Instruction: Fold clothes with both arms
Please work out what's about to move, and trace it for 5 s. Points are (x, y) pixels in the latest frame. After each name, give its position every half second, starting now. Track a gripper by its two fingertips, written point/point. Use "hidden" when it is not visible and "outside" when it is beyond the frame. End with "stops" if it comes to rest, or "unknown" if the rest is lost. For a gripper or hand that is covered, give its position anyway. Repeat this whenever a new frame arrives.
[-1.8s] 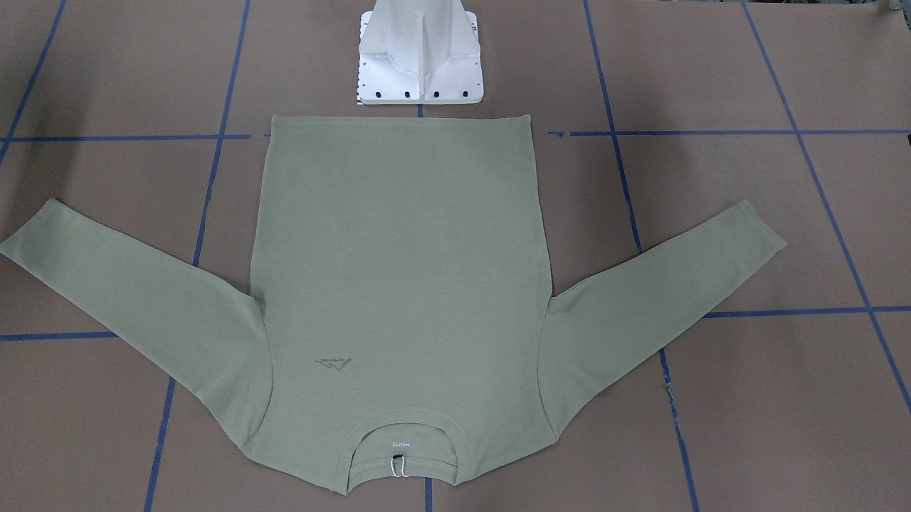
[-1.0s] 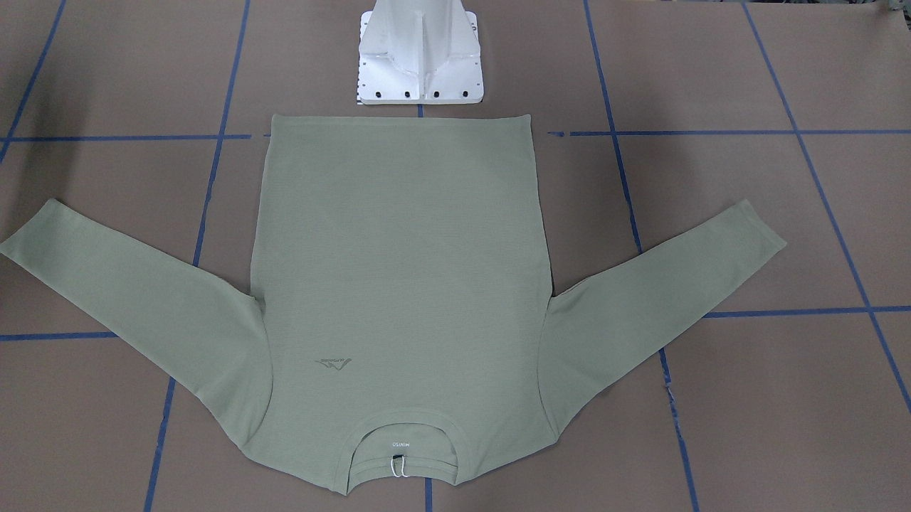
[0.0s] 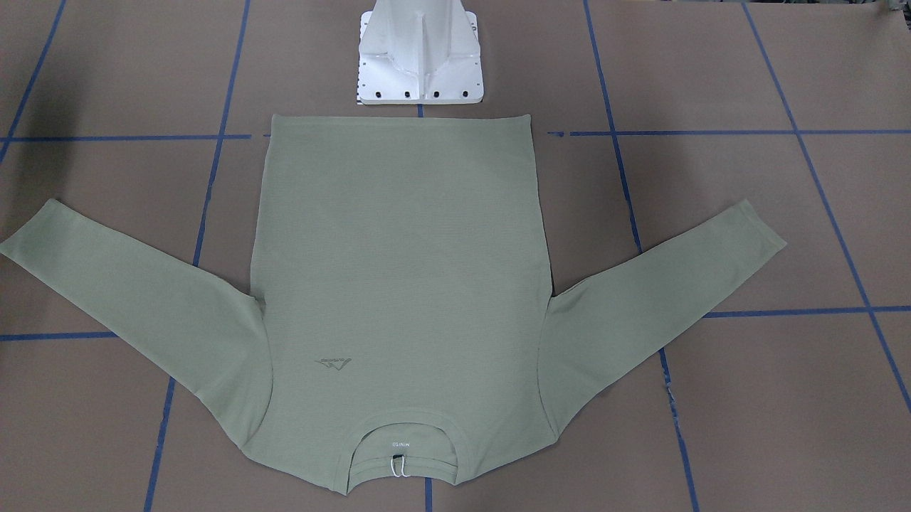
green long-sleeved shirt: (399, 296) (399, 296) (399, 296) (399, 296) (399, 296) (402, 296) (405, 297) (411, 297) (422, 298) (432, 298) (438, 299)
robot's right gripper: outside (11, 245)/outside (23, 256)/outside (28, 247)/outside (31, 243)/outside (27, 245)/(26, 245) (51, 240)/(50, 240) (105, 260)/(103, 260) (214, 276)/(212, 276) (415, 309)/(413, 309) (494, 292)/(492, 292)

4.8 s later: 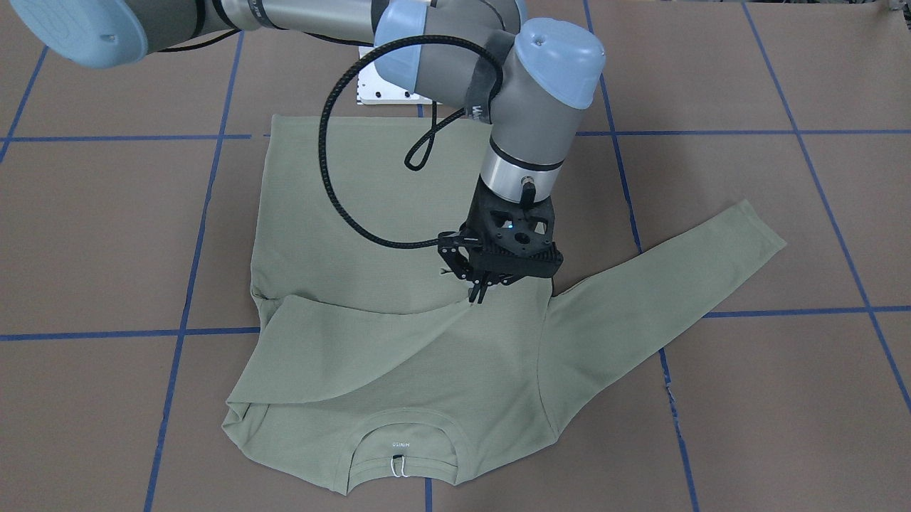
robot's left gripper: outside outside outside outside outside (909, 211)/(849, 187) (830, 204)/(778, 183) (799, 206)/(752, 186) (783, 212)/(739, 192) (772, 217)/(731, 197) (767, 219)/(727, 199)
robot's right gripper: (473, 300)/(471, 300) (524, 288)/(523, 287) (543, 299)/(533, 298) (568, 304)/(508, 299) (493, 338)/(429, 334) (324, 356)/(250, 364) (172, 337)/(95, 353) (151, 326)/(75, 341) stops

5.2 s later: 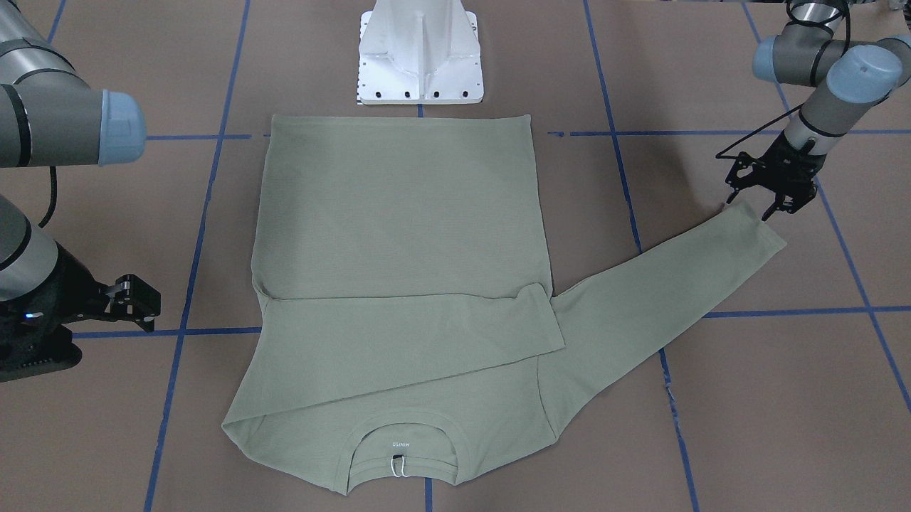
green long-sleeved shirt: (438, 299) (438, 299) (436, 300) (428, 301) (419, 301) (412, 301) (410, 301) stops
robot's left gripper: (762, 219)/(729, 202) (743, 213)/(741, 212) (748, 238)/(747, 237) (732, 291)/(730, 291) (616, 313)/(614, 313) (475, 321)/(473, 321) (364, 278)/(362, 278) (347, 269)/(345, 269) (326, 263)/(325, 263) (328, 258)/(306, 249) (410, 259)/(360, 234)
robot's right gripper: (149, 325)/(74, 340) (150, 325)/(75, 339) (146, 324)/(71, 339) (143, 324)/(68, 338) (141, 322)/(66, 337) (141, 318)/(66, 333) (141, 314)/(65, 329) (139, 312)/(64, 327) (139, 312)/(64, 327) (140, 312)/(65, 327) (159, 308)/(85, 325)

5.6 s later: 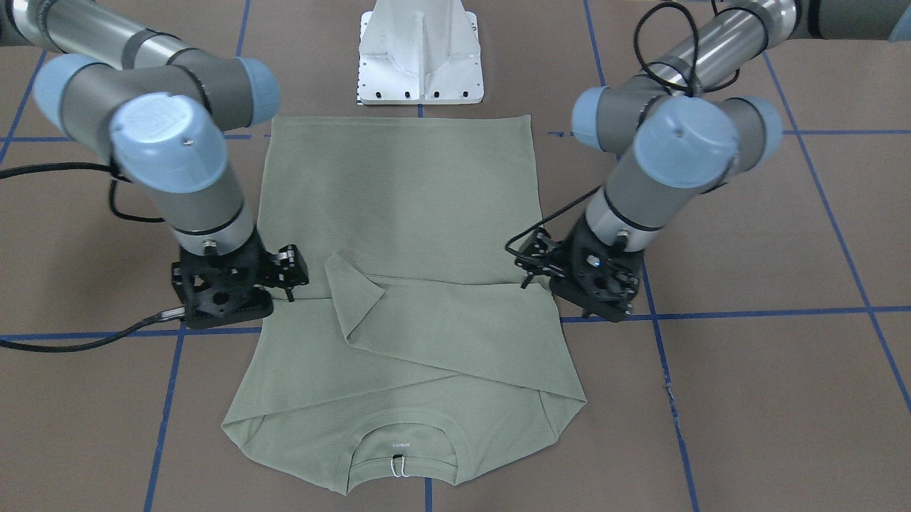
robot's left gripper: (579, 312)/(525, 284) (673, 325)/(618, 292) (677, 321)/(623, 287) stops
robot's right gripper: (287, 297)/(222, 308) (387, 302)/(331, 304) (395, 298)/(359, 299) (396, 301)/(366, 300) (395, 306)/(372, 306) (392, 305)/(370, 305) (388, 299)/(366, 299) (388, 297)/(369, 297) (383, 296)/(371, 296) (346, 303)/(346, 303) (281, 315)/(280, 315)

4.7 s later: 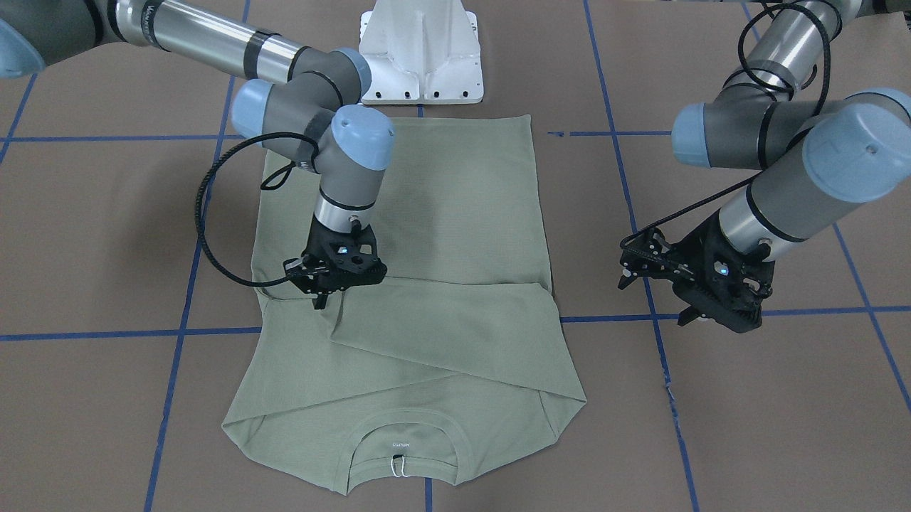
robot's left gripper: (676, 319)/(622, 286) (675, 316)/(621, 281) (676, 314)/(622, 279) (682, 291)/(627, 262) (636, 198)/(584, 179) (591, 153)/(549, 139) (567, 123)/(532, 114) (549, 115)/(517, 110) (546, 122)/(514, 120) (543, 123)/(512, 123) (531, 118)/(503, 118)
robot's right gripper: (318, 306)/(317, 306) (271, 318)/(270, 319) (273, 321)/(262, 323) (316, 300)/(262, 310) (293, 221)/(239, 222) (287, 159)/(246, 159) (283, 138)/(250, 135) (287, 133)/(258, 130) (285, 124)/(256, 123) stops

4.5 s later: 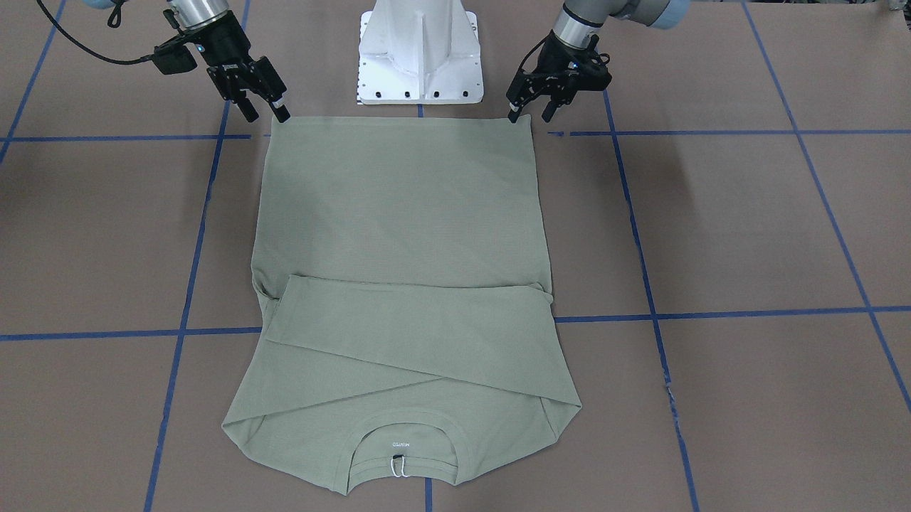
robot's left gripper: (543, 122)/(511, 122) (530, 118)/(503, 118) (531, 119)/(505, 119) (530, 122)/(506, 121) (526, 123)/(509, 123) (524, 124)/(515, 124) (519, 121)/(518, 120) (509, 103)/(508, 103) stops

